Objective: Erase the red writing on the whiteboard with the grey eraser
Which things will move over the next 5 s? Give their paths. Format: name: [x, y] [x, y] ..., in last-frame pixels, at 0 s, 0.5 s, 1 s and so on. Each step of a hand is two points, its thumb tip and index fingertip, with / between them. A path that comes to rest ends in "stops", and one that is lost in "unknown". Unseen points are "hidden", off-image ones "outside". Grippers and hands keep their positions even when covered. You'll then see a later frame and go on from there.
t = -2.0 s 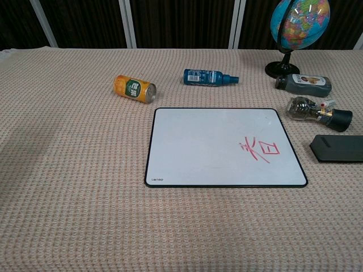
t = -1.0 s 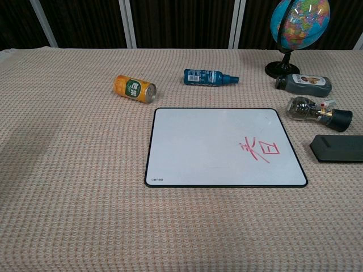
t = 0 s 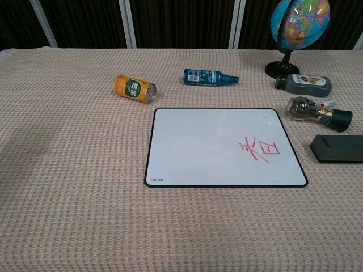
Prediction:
grey eraser: [342, 148] [342, 148] [342, 148] [342, 148] [342, 149] [342, 151] [337, 142] [306, 125] [268, 126] [257, 133] [261, 140]
five-fingered robot hand: outside outside [359, 152]/[325, 105] [344, 163]/[318, 130] [340, 158]/[321, 137] [339, 158]/[323, 139] [333, 149]/[317, 131] [301, 134]/[284, 116] [262, 133]/[247, 117] [252, 139]/[238, 124] [255, 147]/[240, 129]

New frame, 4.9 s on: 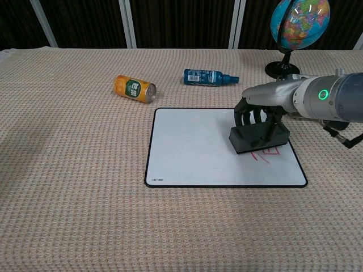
grey eraser: [260, 137] [265, 149] [269, 144] [268, 131] [270, 142] [277, 163] [272, 147] [270, 129] [293, 112] [340, 126] [350, 145]
five-fingered robot hand: [254, 144]/[239, 127] [260, 158]/[244, 139] [264, 152]/[249, 135] [261, 139]/[248, 122] [264, 152]/[250, 133] [273, 175]/[255, 153] [265, 157]/[251, 137] [263, 139]/[249, 119] [286, 121]/[272, 101] [333, 136]/[320, 114] [346, 154]/[330, 127]

